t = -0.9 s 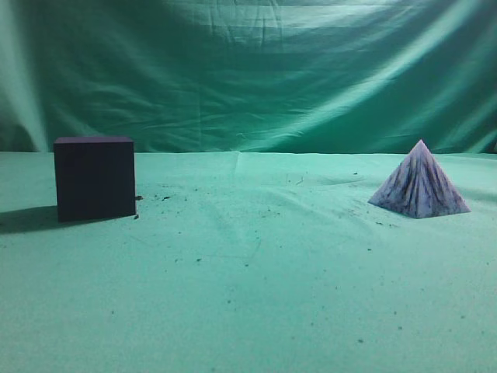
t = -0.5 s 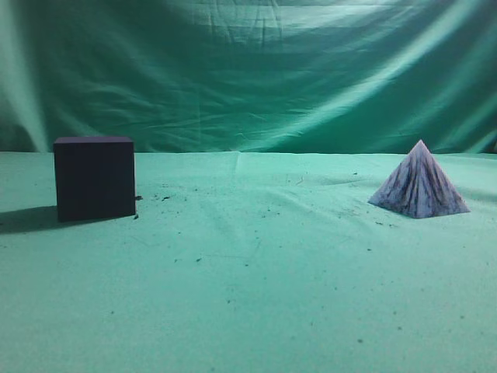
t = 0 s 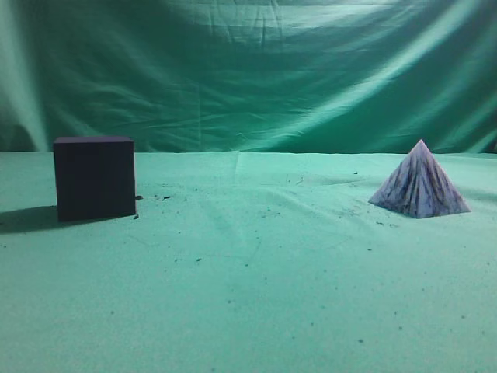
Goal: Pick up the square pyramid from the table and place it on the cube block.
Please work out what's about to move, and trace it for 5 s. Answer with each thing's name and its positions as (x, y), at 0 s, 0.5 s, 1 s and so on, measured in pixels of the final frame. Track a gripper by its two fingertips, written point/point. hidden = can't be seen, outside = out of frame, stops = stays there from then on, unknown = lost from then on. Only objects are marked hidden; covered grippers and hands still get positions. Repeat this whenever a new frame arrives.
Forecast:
marbled purple-white pyramid: (419, 184) (419, 184) (419, 184) (419, 184) (419, 184) (419, 184) (419, 184) (403, 123) (282, 19) (128, 29) (98, 91)
black two-finger gripper: outside outside outside outside (395, 110)/(454, 108) (373, 186)/(460, 178) (380, 208)/(447, 200) (375, 142)/(425, 133) outside (74, 40)/(141, 45) (63, 111)/(127, 107)

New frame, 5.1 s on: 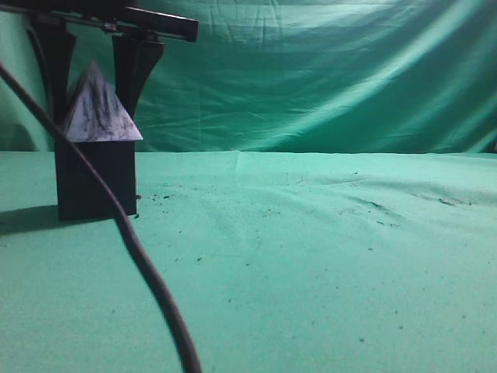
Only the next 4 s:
black two-finger gripper: (60, 130)/(123, 124) (51, 131)/(137, 127) outside outside outside outside outside outside outside

